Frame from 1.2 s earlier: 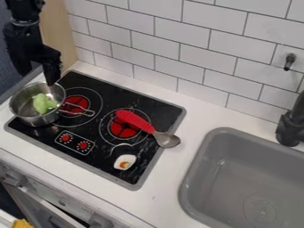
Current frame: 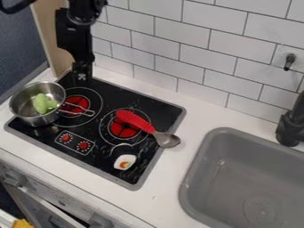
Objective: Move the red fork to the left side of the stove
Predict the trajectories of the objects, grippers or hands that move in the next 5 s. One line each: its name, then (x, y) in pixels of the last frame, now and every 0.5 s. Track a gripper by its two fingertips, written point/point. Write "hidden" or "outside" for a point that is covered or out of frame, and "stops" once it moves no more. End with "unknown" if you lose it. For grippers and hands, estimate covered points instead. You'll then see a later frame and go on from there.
red-handled spoon: (147, 128) (147, 128) (147, 128) (150, 124) (153, 118) (151, 116) (135, 103) (109, 79) (100, 78) (95, 81) (90, 85)
black robot gripper: (82, 85)/(87, 74) (103, 95)/(127, 84) (121, 115)/(147, 103) (137, 126)/(156, 114) (146, 126)/(157, 116) (145, 121)/(153, 113) (130, 108)/(138, 100) (104, 85)/(111, 77) (93, 83)/(103, 75) (86, 86)/(99, 78) (79, 89)/(95, 81)

